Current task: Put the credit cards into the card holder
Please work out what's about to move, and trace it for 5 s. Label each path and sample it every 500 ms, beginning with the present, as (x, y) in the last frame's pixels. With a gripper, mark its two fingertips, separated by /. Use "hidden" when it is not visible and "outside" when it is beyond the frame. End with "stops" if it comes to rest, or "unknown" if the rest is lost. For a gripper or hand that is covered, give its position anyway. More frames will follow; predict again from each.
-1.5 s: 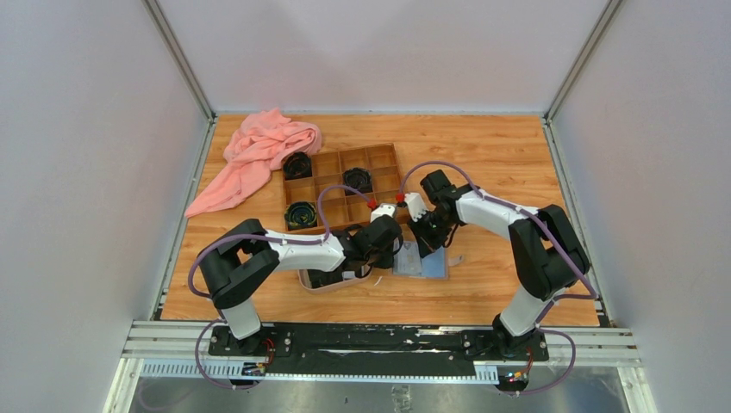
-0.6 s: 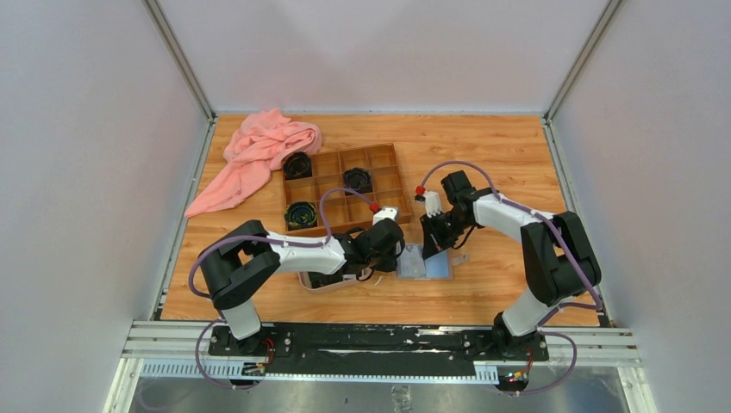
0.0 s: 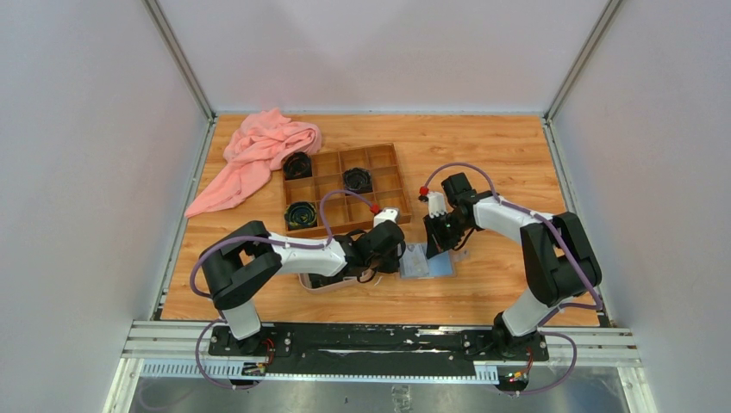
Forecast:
robot's left gripper: (398, 264)/(399, 264) (401, 265)/(402, 265) (400, 265)/(402, 265) (384, 251)/(394, 255) (339, 244)/(369, 254) (336, 256)/(355, 259) (337, 258)/(351, 259) (345, 260)/(351, 260) (348, 256)/(348, 256) (340, 254)/(340, 254) (338, 251)/(338, 251)
robot's right gripper: (428, 256)/(428, 256) (423, 257)/(423, 257) (423, 248)/(423, 248) (438, 210)/(438, 210) (432, 223)/(441, 205) (427, 236)/(434, 218) (427, 235)/(434, 218) (428, 234)/(435, 218) (429, 233)/(436, 218) (429, 234)/(435, 219) (408, 250)/(409, 237)

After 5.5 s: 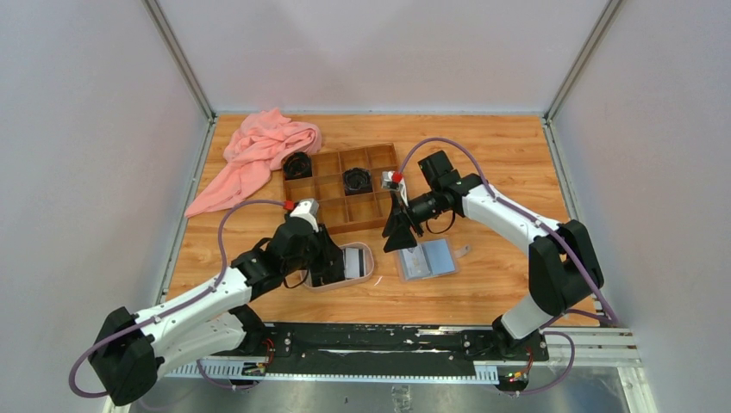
robot's left gripper: (337, 251)/(341, 251) (338, 262)/(353, 261) (345, 261)/(359, 261) (353, 261)/(355, 261) (356, 255)/(356, 255) (350, 255)/(350, 255) (347, 255)/(347, 255) stops
robot's right gripper: (384, 250)/(382, 236) (384, 254)/(383, 242) (384, 254)/(383, 243) (384, 254)/(383, 243) (384, 254)/(383, 243) (384, 254)/(383, 243) (383, 255)/(382, 245) (365, 247)/(363, 234) (357, 253)/(349, 235) (356, 250)/(350, 237) (353, 245)/(353, 245)

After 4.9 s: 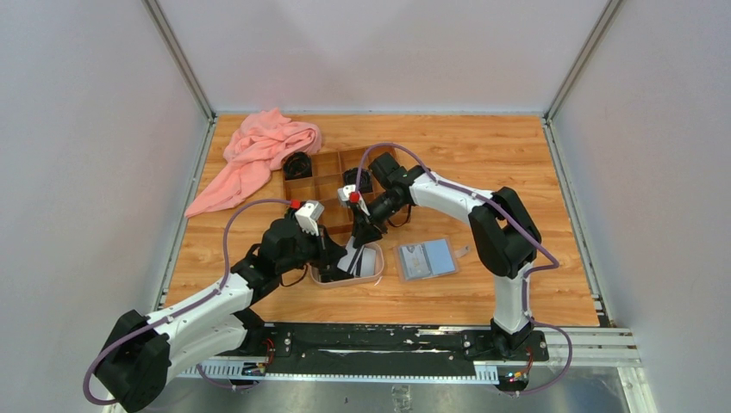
robot's left gripper: (346, 251)/(346, 251) (340, 250)/(352, 254) (343, 256)/(354, 261) (358, 264)/(358, 264) (355, 257)/(355, 257) (352, 258)/(355, 259) (351, 262)/(357, 265) (349, 259)/(358, 265) (354, 267)/(354, 267) (349, 265)/(349, 265) (348, 266)/(348, 266)

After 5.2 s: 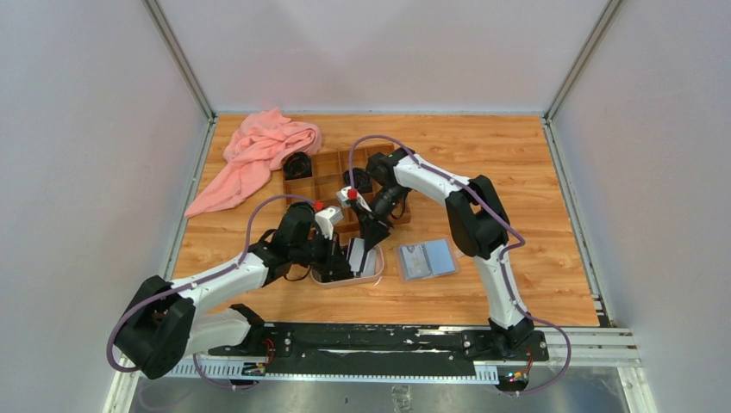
white card with black stripe: (356, 254) (353, 253) (352, 251) (352, 248) (352, 249) (353, 251) (356, 253) (362, 252) (376, 255) (400, 272) (408, 276)
robot's left gripper: (349, 267)/(349, 267) (347, 266)/(347, 266) (344, 263)/(344, 263) (346, 262)/(346, 262) (346, 262)/(346, 262) (346, 264)/(346, 264) (343, 267)/(348, 268) (338, 255)/(345, 257) (329, 244)/(344, 250) (349, 261)/(363, 271) (374, 268)/(389, 281)
robot's right gripper: (365, 250)/(362, 246) (371, 242)/(367, 233) (367, 237)/(365, 232) (361, 237)/(359, 234) (361, 238)/(361, 237) (363, 240)/(363, 240) (365, 241)/(365, 241) (368, 237)/(368, 237) (388, 247)/(388, 247) (411, 267)/(411, 267) (417, 264)/(417, 264)

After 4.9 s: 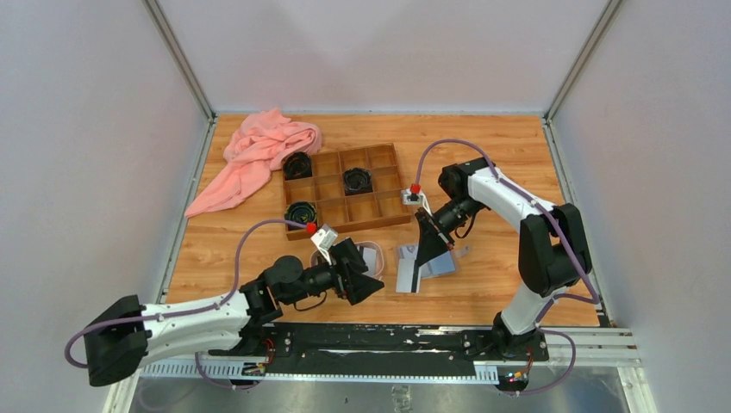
white card with black stripe: (408, 275) (408, 277) (408, 278) (408, 279) (408, 281) (409, 284) (410, 285) (408, 285) (409, 277) (415, 266) (421, 254)
robot's left gripper: (369, 268)/(383, 281) (388, 270)/(399, 281) (398, 271)/(405, 278) (401, 268)/(405, 274) (409, 275)/(411, 277) (412, 276)/(412, 277) (410, 274)/(411, 276) (410, 275)/(410, 275) (404, 262)/(404, 262) (406, 250)/(406, 250) (414, 244)/(414, 244)
robot's right gripper: (417, 263)/(417, 263) (417, 265)/(417, 265) (417, 264)/(417, 264) (418, 266)/(418, 266) (417, 268)/(417, 268) (417, 270)/(417, 270) (418, 271)/(418, 271) (421, 276)/(415, 267) (455, 238)/(458, 213) (455, 230)/(459, 217) (455, 229)/(464, 216)

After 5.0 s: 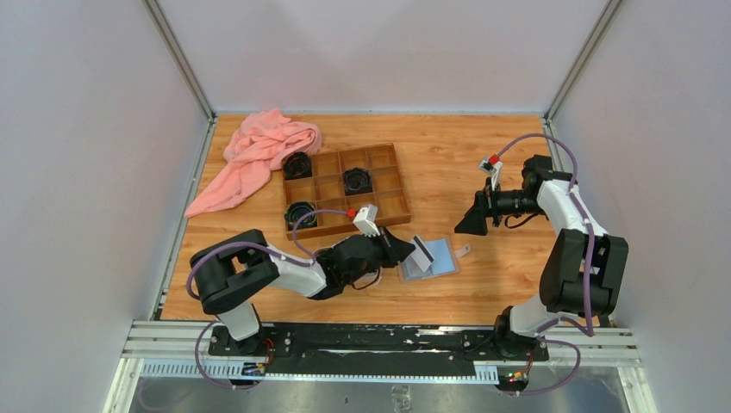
robot's left gripper: (414, 245)/(414, 245) (414, 249)/(414, 249) (413, 250)/(413, 250) (414, 252)/(414, 252) (418, 252)/(418, 252) (420, 251)/(420, 251) (424, 251)/(424, 251) (424, 252)/(424, 252) (423, 252)/(423, 252) (427, 252)/(427, 252) (425, 252)/(435, 251)

